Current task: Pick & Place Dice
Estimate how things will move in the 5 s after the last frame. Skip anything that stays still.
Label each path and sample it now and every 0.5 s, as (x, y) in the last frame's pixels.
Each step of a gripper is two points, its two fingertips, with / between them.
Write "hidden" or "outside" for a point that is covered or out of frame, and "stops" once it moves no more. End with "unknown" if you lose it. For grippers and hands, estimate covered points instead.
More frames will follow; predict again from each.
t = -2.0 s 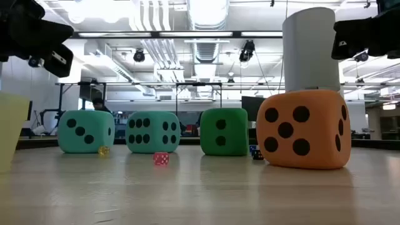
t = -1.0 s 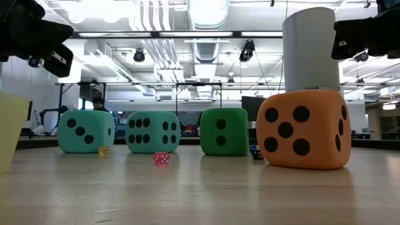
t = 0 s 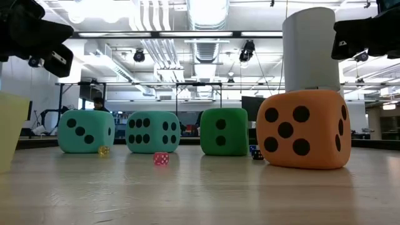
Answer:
robot's left gripper: (71, 31)/(70, 30) (71, 31)/(70, 30) (71, 31)/(70, 30) (71, 31)/(70, 30) (71, 31)/(70, 30) (71, 31)/(70, 30) (71, 31)/(70, 30) (71, 22)/(71, 21) (82, 14)/(82, 14) (87, 27)/(87, 27) (87, 46)/(87, 46)
robot's right gripper: (336, 27)/(336, 27) (336, 27)/(336, 27) (340, 17)/(340, 17) outside outside outside outside outside stops

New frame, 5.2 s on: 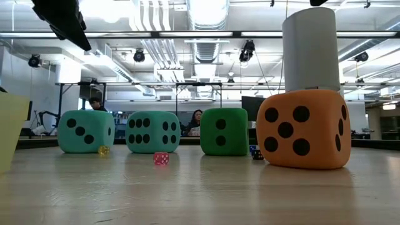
robot's left gripper: (90, 50)/(90, 50) (97, 60)/(96, 59) (97, 64)/(96, 62) (100, 71)/(95, 67) (94, 83)/(84, 77) (98, 102)/(88, 97) (96, 112)/(85, 108) (97, 112)/(86, 110) (98, 117)/(88, 115) (93, 119)/(95, 112) (89, 123)/(95, 115)

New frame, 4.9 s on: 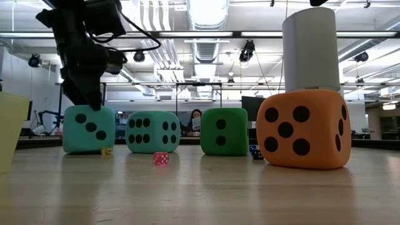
large teal foam die: (89, 129) (91, 131) (91, 131) (91, 131) (91, 131) (91, 131) (91, 131) (90, 131) (90, 131) (87, 128) (77, 105)
robot's left gripper: (89, 120)/(96, 111) (91, 122)/(99, 113) (91, 124)/(99, 116) (91, 124)/(98, 117) (91, 124)/(98, 117) (91, 123)/(99, 117) (91, 123)/(99, 116) (92, 121)/(99, 115) (90, 122)/(97, 115) (88, 119)/(95, 112) (83, 104)/(87, 88)

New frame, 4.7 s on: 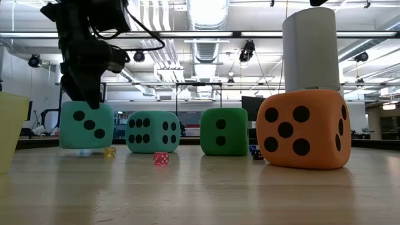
large teal foam die: (87, 125) (70, 92) (12, 53) hidden hidden hidden hidden hidden hidden hidden hidden
robot's left gripper: (88, 116)/(95, 108) (79, 89)/(80, 70) (14, 56)/outside outside outside outside outside outside outside outside outside

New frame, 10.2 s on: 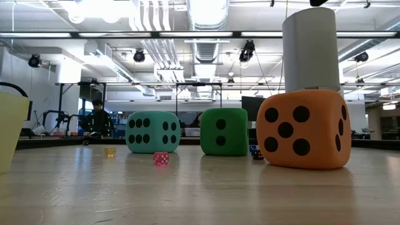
robot's left gripper: outside outside outside outside outside (52, 62)/outside (82, 60)/(39, 46) (107, 32)/(56, 19) (139, 33)/(122, 18) (142, 35)/(129, 20) (142, 35)/(130, 19)
robot's right gripper: outside outside outside outside outside outside outside outside outside outside (257, 42)/(257, 42)

